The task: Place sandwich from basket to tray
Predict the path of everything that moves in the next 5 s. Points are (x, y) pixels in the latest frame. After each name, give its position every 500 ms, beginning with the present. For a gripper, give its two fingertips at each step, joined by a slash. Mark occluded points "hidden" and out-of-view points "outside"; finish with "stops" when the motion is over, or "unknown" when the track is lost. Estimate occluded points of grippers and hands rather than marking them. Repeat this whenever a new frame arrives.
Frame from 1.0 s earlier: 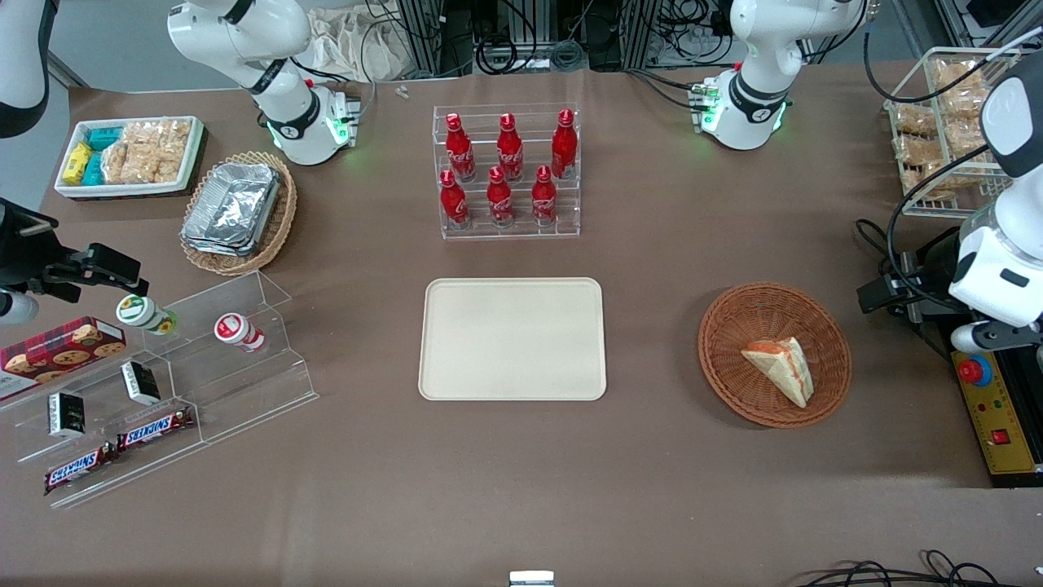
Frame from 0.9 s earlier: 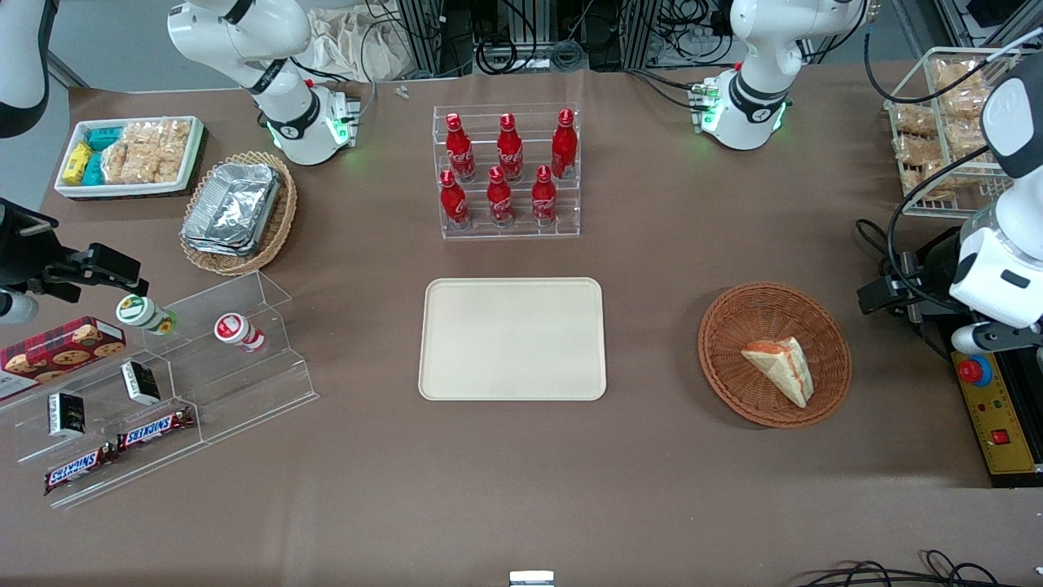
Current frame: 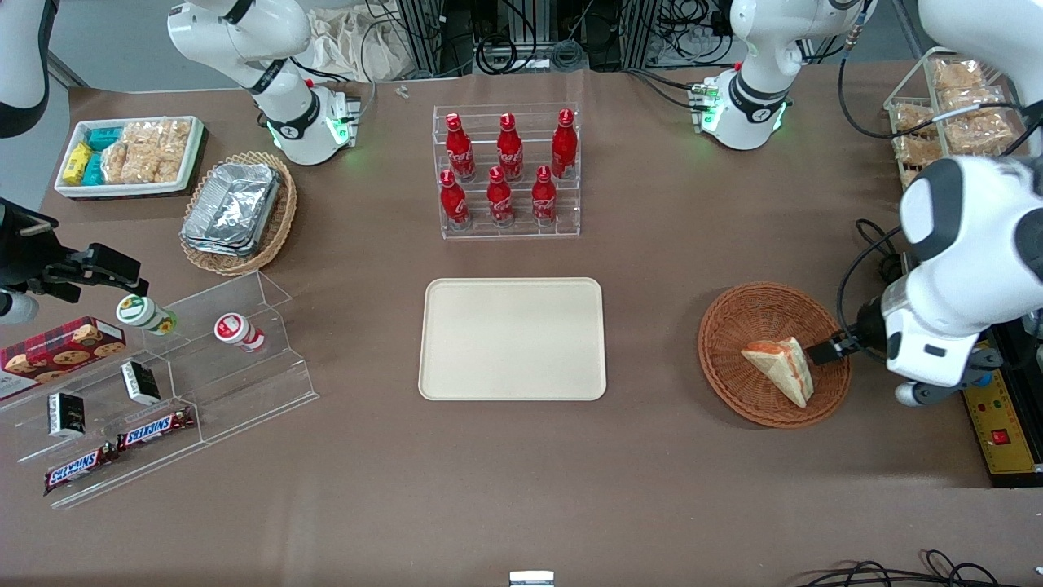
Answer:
triangular wrapped sandwich: (782, 367) (782, 367) (782, 367) (782, 367) (783, 368) (785, 372) (817, 361) (792, 339) (676, 349) hidden hidden
gripper: (817, 363)/(863, 339) (790, 368)/(827, 341) (776, 365)/(811, 338) (773, 361)/(808, 335) (774, 364)/(796, 346) (776, 369)/(784, 361) (826, 356)/(834, 349) (790, 328)/(800, 321) (656, 343)/(665, 341) (575, 346)/(582, 346) (569, 336)/(579, 336)

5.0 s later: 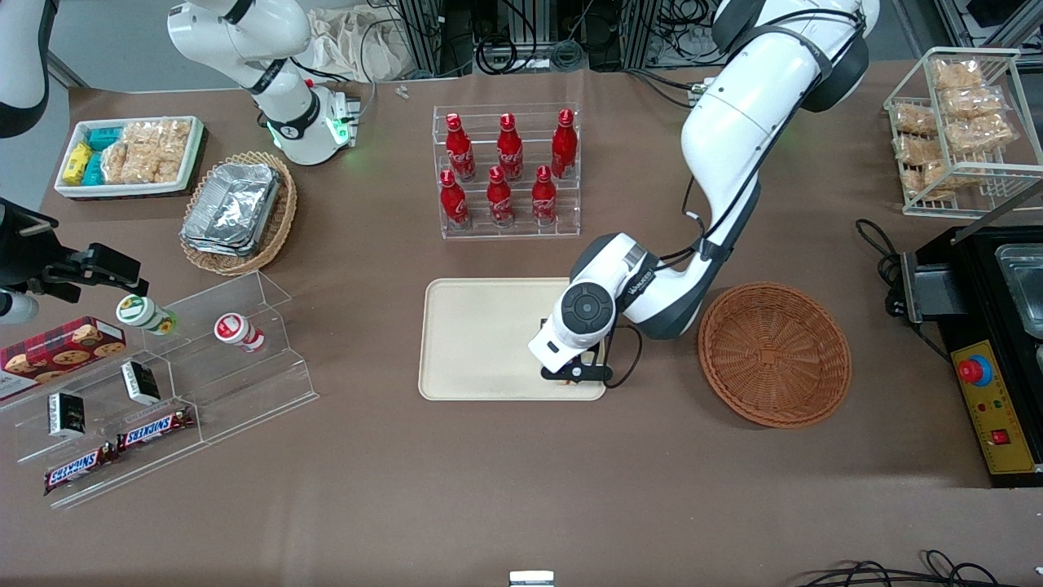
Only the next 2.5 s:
gripper: (569, 336)/(579, 336) (557, 339)/(596, 339) (614, 338)/(665, 330) (705, 312)/(759, 294) (792, 303)/(850, 286) (854, 278)/(916, 268)

